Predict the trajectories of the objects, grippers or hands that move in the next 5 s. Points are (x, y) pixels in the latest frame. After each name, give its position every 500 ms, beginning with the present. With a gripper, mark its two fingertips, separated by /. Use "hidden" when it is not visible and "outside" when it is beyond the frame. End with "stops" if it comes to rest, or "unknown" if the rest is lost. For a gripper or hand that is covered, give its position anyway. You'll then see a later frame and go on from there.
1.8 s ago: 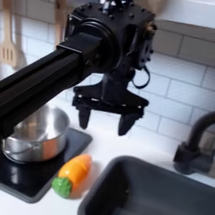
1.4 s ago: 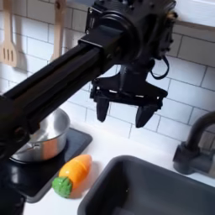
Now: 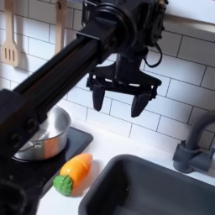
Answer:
white cabinet door with grey handle: (161, 7) (161, 8) (161, 9) (161, 11) (161, 12) (161, 13) (161, 12) (161, 11) (161, 10) (161, 9) (161, 8)
gripper: (103, 101)/(132, 105) (95, 105)/(125, 110) (82, 123)/(114, 131) (74, 132)/(107, 142) (74, 132)/(107, 141) (75, 137)/(109, 148) (93, 136)/(130, 148) (102, 126)/(139, 136) (85, 115)/(120, 123) (67, 103)/(98, 108) (71, 103)/(103, 108)

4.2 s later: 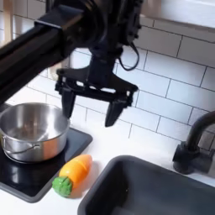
white cabinet door with grey handle: (161, 10) (161, 8) (161, 8) (161, 7) (161, 7) (161, 7) (161, 7) (160, 8) (160, 12) (160, 15) (162, 21)
gripper: (76, 109)/(109, 115) (69, 104)/(100, 110) (74, 104)/(105, 109) (83, 105)/(113, 110) (85, 104)/(115, 108) (82, 106)/(113, 111) (83, 112)/(113, 118) (83, 111)/(113, 117) (78, 122)/(110, 130) (64, 157)/(97, 168) (29, 172)/(60, 189)

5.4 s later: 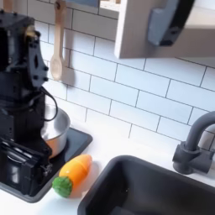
white cabinet door with grey handle: (167, 29) (175, 34) (184, 40) stops
gripper: (4, 166)/(35, 182) outside/(28, 173) outside/(28, 173) outside/(28, 173) (8, 159)/(38, 173) (35, 165)/(64, 179) (44, 157)/(73, 169) (36, 132)/(65, 141) (28, 118)/(56, 126) (20, 122)/(48, 130) (14, 120)/(42, 127)

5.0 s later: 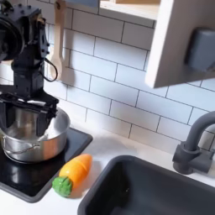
stainless steel pot: (34, 132) (34, 132) (32, 132) (31, 132) (30, 132) (20, 127) (18, 126) (21, 130) (28, 138) (34, 146) (36, 148)
orange toy carrot: (72, 175) (72, 175) (72, 175) (72, 175) (72, 175) (72, 175) (72, 175) (72, 175) (74, 176) (77, 177) (75, 176)
gripper: (14, 120)/(42, 127) (10, 118)/(37, 123) (10, 125)/(36, 131) (14, 132)/(39, 140) (10, 124)/(36, 130) (2, 113)/(27, 118) (0, 121)/(26, 126) (9, 126)/(35, 132) (22, 136)/(50, 143) (27, 138)/(57, 146) (27, 129)/(58, 137)

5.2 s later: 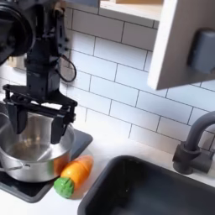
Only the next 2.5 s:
gripper: (26, 127)/(57, 135) (9, 148)/(42, 159) outside/(21, 194) outside/(9, 199) stops

